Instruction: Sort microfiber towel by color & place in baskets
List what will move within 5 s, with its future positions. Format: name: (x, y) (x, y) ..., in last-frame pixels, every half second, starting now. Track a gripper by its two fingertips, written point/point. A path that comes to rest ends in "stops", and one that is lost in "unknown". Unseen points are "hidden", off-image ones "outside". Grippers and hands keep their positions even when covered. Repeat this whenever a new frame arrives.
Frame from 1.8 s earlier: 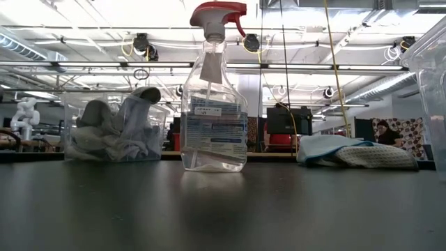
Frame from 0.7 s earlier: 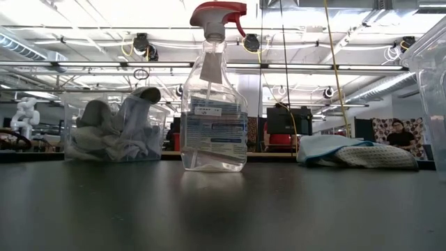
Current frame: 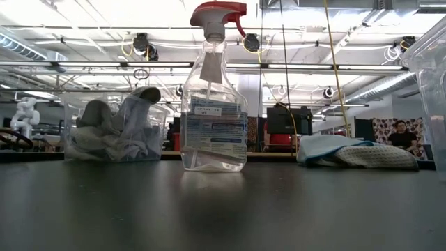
blue microfiber towel: (338, 149) (338, 149) (338, 149) (338, 149) (338, 149) (338, 149) (338, 149) (338, 148) (339, 148) (345, 132) (345, 102)
robot's right gripper: outside (366, 37)/(366, 34) (332, 61)/(336, 54) (327, 88)/(330, 79) (335, 116)/(338, 109) (329, 122)/(335, 122) (332, 131)/(338, 131) (331, 137)/(335, 137) (335, 138)/(335, 138) (334, 112)/(334, 112) (335, 66)/(335, 66)

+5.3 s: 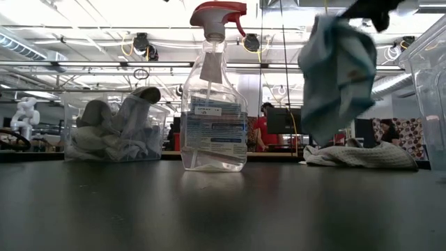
blue microfiber towel: (338, 75) (368, 38) (392, 15) hidden hidden hidden hidden hidden hidden hidden (443, 140)
clear spray bottle with red trigger: (214, 96) (214, 96) (214, 96) (214, 97) (215, 97) (214, 95) (212, 93) (204, 93) stops
robot's left gripper: outside outside outside (211, 13)/(210, 6) (212, 25)/(214, 19) (214, 32)/(216, 26) (213, 26)/(213, 18) (182, 30)/(179, 22) (144, 30)/(140, 21) (140, 24)/(135, 14) (140, 22)/(135, 12)
robot's right gripper: (339, 21)/(339, 21) outside outside outside outside outside outside outside outside outside outside

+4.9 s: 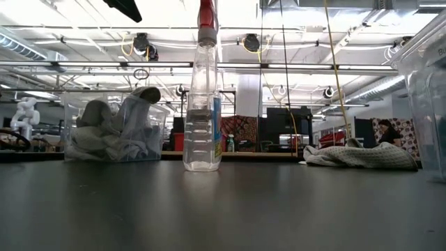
white waffle-weave towel: (361, 156) (361, 156) (361, 156) (361, 156) (361, 156) (361, 156) (361, 156) (360, 157) (358, 157) (353, 154) (317, 133)
robot's left gripper: (140, 22)/(134, 12) (141, 22)/(136, 12) (142, 22)/(137, 13) (147, 25)/(141, 18) (150, 25)/(144, 19) (151, 24)/(146, 18) (152, 27)/(147, 21) (146, 42)/(140, 38) (145, 42)/(138, 37) (154, 37)/(149, 33) outside
robot's right gripper: outside outside (420, 22)/(396, 33) (382, 54)/(369, 56) (370, 99)/(362, 96) (346, 113)/(342, 110) (336, 135)/(338, 132) (334, 159)/(338, 157) (335, 166)/(336, 165) (333, 158)/(333, 158) (316, 113)/(316, 113)

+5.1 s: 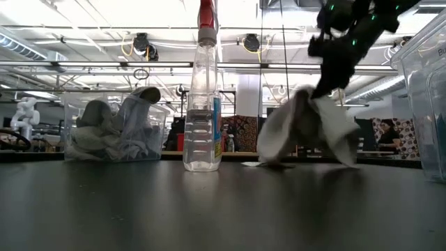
white waffle-weave towel: (308, 128) (296, 67) (293, 23) (299, 8) (297, 4) (291, 3) (269, 5) (227, 8) (185, 12) (149, 29) (124, 66)
robot's left gripper: outside outside outside outside outside outside outside outside outside outside (135, 41)/(135, 41)
robot's right gripper: (312, 99)/(312, 99) (301, 20)/(301, 20) outside outside outside outside outside outside outside outside outside

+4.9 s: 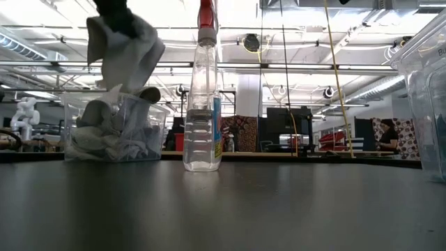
white waffle-weave towel: (125, 59) (121, 93) (117, 111) stops
robot's left gripper: (135, 33)/(135, 34) (132, 79)/(132, 80) (132, 111)/(132, 112) (129, 122)/(129, 123) (125, 104)/(128, 108) (122, 77)/(125, 78) (118, 36)/(118, 31) (101, 20)/(99, 11) (106, 34)/(103, 25) (108, 28)/(105, 18) (118, 41)/(115, 32)
robot's right gripper: outside outside outside outside outside outside outside outside outside outside outside/(370, 7)

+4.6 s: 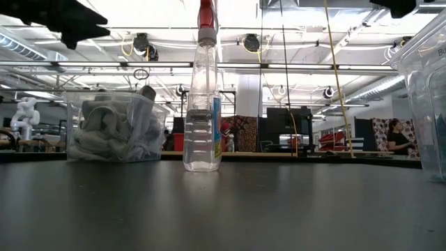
robot's left gripper: (111, 33)/(107, 23) (118, 45)/(115, 35) (118, 42)/(114, 31) (125, 64)/(120, 55) (126, 70)/(121, 62) (127, 76)/(122, 69) (125, 79)/(119, 72) stops
robot's right gripper: outside outside/(369, 9) outside/(370, 6) outside/(366, 8) (375, 10)/(357, 24) (378, 16)/(361, 29) (374, 27)/(358, 39) (376, 27)/(359, 40) (374, 47)/(356, 57) (376, 53)/(361, 61) (374, 48)/(362, 55)

